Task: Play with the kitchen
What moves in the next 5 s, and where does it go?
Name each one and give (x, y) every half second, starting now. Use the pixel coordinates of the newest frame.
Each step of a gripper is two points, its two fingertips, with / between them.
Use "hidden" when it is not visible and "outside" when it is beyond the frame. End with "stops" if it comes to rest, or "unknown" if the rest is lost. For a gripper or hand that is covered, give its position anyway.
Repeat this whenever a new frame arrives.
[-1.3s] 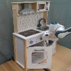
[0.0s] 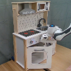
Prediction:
white toy oven door with window: (39, 58) (39, 58) (39, 58) (39, 58) (39, 58) (39, 58) (40, 58) (40, 59) (40, 60) (40, 60) (40, 60)
gripper: (44, 45)/(50, 45) (47, 46)/(47, 46) (47, 47)/(47, 47) (47, 48)/(47, 48) (47, 49)/(47, 49) (46, 50)/(46, 50) (45, 52)/(45, 52) (44, 52)/(44, 52) (44, 53)/(44, 53) (42, 53)/(46, 54) (41, 52)/(47, 54)

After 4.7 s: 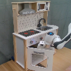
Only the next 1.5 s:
gripper: (41, 52)/(47, 54) (41, 51)/(47, 53) (41, 49)/(47, 51) (41, 48)/(47, 50)

